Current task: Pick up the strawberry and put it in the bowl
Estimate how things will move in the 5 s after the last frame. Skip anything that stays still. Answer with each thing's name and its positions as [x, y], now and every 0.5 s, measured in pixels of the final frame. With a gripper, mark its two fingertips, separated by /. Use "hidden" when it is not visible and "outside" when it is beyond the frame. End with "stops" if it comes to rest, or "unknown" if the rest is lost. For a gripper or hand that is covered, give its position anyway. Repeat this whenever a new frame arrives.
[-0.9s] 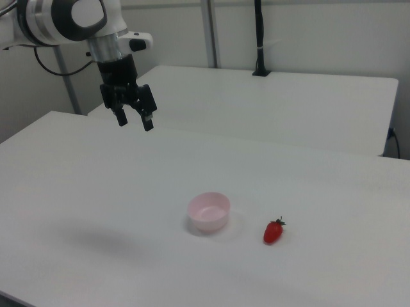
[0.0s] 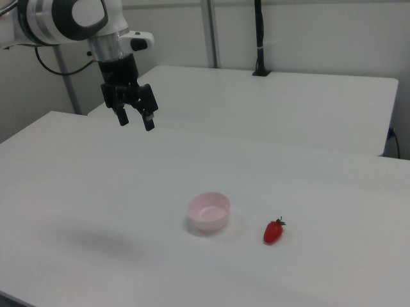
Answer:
red strawberry: [274, 232] [274, 232] [274, 232] [274, 232] [274, 232] [270, 231] [265, 230] [262, 227] [261, 224] [260, 220] [235, 217]
gripper: [151, 129]/[127, 125] [160, 132]/[135, 128] [187, 143]/[160, 138] [249, 177]/[219, 170] [277, 221]/[252, 209] [281, 233]/[261, 224] [274, 215]/[263, 210] [268, 214]/[246, 206] [274, 234]/[252, 228] [274, 229]/[260, 226] [239, 198]/[225, 195]

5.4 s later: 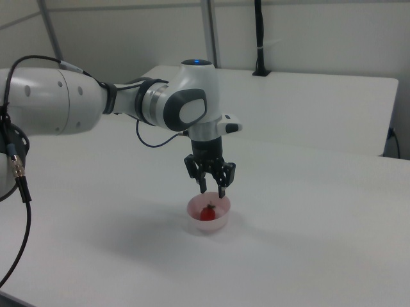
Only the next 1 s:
gripper: [222, 196]/[206, 192] [186, 156]/[159, 150] [152, 132]/[127, 127]

